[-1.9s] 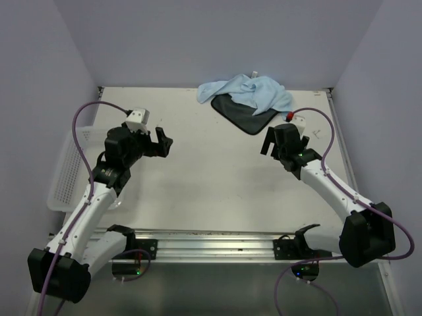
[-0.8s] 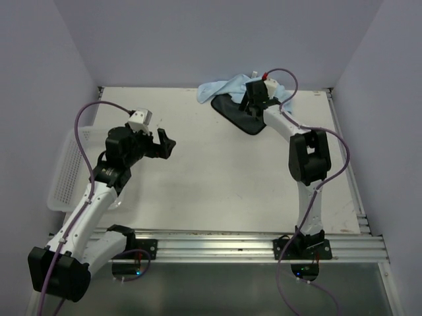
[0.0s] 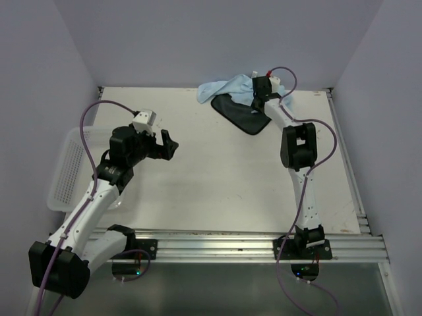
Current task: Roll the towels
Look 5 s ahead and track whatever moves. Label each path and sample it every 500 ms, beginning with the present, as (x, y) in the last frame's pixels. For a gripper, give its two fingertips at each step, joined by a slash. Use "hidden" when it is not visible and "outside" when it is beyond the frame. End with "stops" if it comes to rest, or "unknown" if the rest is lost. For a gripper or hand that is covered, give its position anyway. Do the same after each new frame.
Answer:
light blue towel: (251, 92) (253, 90) (244, 127) (237, 152) (240, 151) stops
robot's left gripper: (157, 139)/(177, 144) (156, 137)/(176, 143) (154, 136)/(175, 141) (167, 155)/(185, 155) (172, 149)/(190, 146) (186, 142)/(197, 139) (186, 132)/(186, 132) (202, 136)/(206, 137) (195, 141)/(212, 148) (185, 122)/(202, 122) (189, 137)/(200, 136)
robot's right gripper: (260, 108)/(260, 108) (264, 73)/(264, 73) (290, 136)/(290, 136) (298, 169)/(298, 169) (318, 176)/(318, 176) (312, 173)/(312, 173) (296, 172)/(296, 172) (284, 174)/(284, 174) (291, 178)/(291, 178) stops

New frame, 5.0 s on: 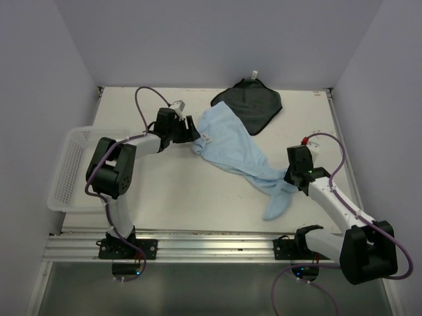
light blue towel: (241, 153) (241, 153) (241, 152) (238, 150) (233, 155) (215, 151) stops
robot's left gripper: (188, 137)/(200, 136) (192, 138)/(199, 138) (194, 135)/(194, 135) (182, 121)/(182, 121) (165, 124)/(165, 124) (139, 118)/(139, 118) (145, 129)/(145, 129) (147, 130)/(147, 130) stops
robot's right gripper: (292, 178)/(292, 178) (291, 176)/(291, 176) (291, 176)/(291, 176) (292, 163)/(292, 163) (287, 157)/(288, 157) (271, 118)/(276, 117) (259, 164)/(270, 163) (265, 150)/(270, 155) (257, 140)/(262, 144) (259, 139)/(259, 139) (244, 123)/(244, 123)

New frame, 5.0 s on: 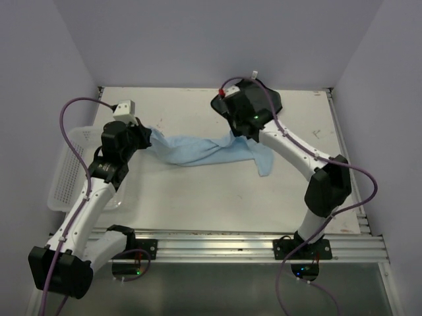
light blue towel: (212, 150) (208, 151) (209, 152) (210, 153) (210, 153) (210, 153) (210, 153) (210, 153) (211, 153) (213, 150) (223, 122)
robot's left gripper: (150, 130)/(150, 130) (149, 129)/(149, 129) (149, 129)/(149, 129) (148, 129)/(148, 129) (149, 129)/(149, 129) (149, 129)/(149, 129) (150, 129)/(150, 129) (150, 129)/(150, 129) (149, 129)/(149, 129) (137, 118)/(137, 118) (122, 96)/(122, 96)
robot's right gripper: (241, 127)/(241, 127) (226, 176)/(227, 176) (229, 183)/(235, 175) (241, 183)/(247, 184) (231, 183)/(237, 185) (225, 181)/(232, 184) (222, 179)/(228, 182) (225, 182)/(227, 182) (241, 183)/(241, 183) (298, 145)/(298, 145) (314, 94)/(314, 94)

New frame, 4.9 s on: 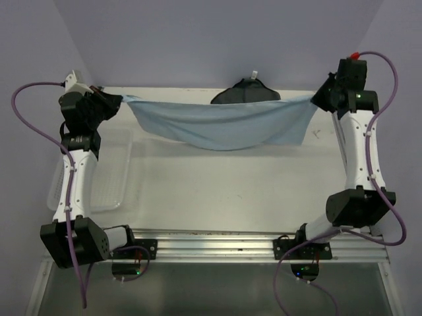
light blue towel: (223, 123) (222, 117) (220, 136) (220, 146) (232, 139) (228, 148) (225, 161) (222, 158) (225, 152) (225, 154) (225, 156)
robot's left gripper: (121, 97)/(121, 97) (121, 87)/(121, 87) (132, 125)/(132, 125) (130, 128)/(130, 128) (128, 119)/(128, 119) (120, 116)/(120, 116) (114, 128)/(114, 128) (124, 126)/(124, 126) (137, 118)/(137, 118) (139, 126)/(139, 126) (140, 136)/(140, 136)
robot's right gripper: (314, 101)/(314, 101) (316, 97)/(316, 97) (311, 134)/(311, 134) (317, 134)/(317, 134) (324, 116)/(324, 116) (332, 127)/(332, 127) (339, 145)/(339, 145) (318, 134)/(318, 134) (309, 129)/(309, 129) (310, 144)/(310, 144) (309, 156)/(309, 156)

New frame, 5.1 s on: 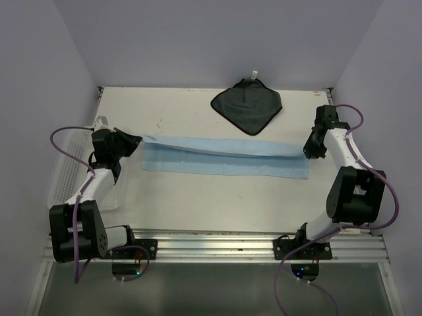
robot's left gripper: (140, 138)/(140, 138) (140, 141)/(140, 141) (141, 148)/(141, 148) (141, 151)/(141, 150) (140, 152)/(144, 149) (135, 138)/(143, 133) (138, 141)/(150, 137) (143, 143)/(156, 139) stops
robot's right gripper: (309, 157)/(309, 157) (309, 162)/(309, 162) (305, 166)/(305, 167) (302, 168)/(306, 169) (299, 170)/(307, 172) (300, 165)/(309, 167) (305, 171)/(309, 172) (301, 173)/(305, 175) (303, 173)/(304, 174) (304, 170)/(306, 170) (306, 171)/(314, 171)

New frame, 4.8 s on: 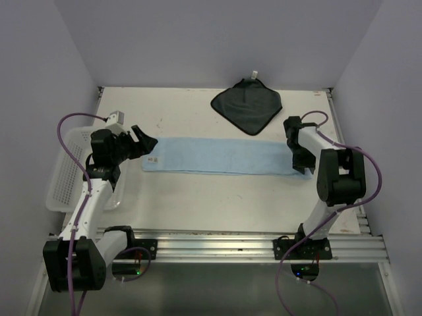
light blue towel: (227, 157) (227, 157) (227, 157) (227, 157) (228, 157) (232, 159) (242, 161) (231, 161) (226, 159) (221, 158) (215, 157)
robot's right gripper: (305, 173)/(313, 172) (313, 163)/(321, 167) (305, 163)/(312, 169) (307, 166)/(314, 172) (310, 167)/(313, 169) (315, 170)/(315, 170) (332, 163)/(332, 163) (295, 141)/(295, 141) (264, 132)/(264, 132) (232, 127)/(232, 127) (214, 127)/(214, 127)

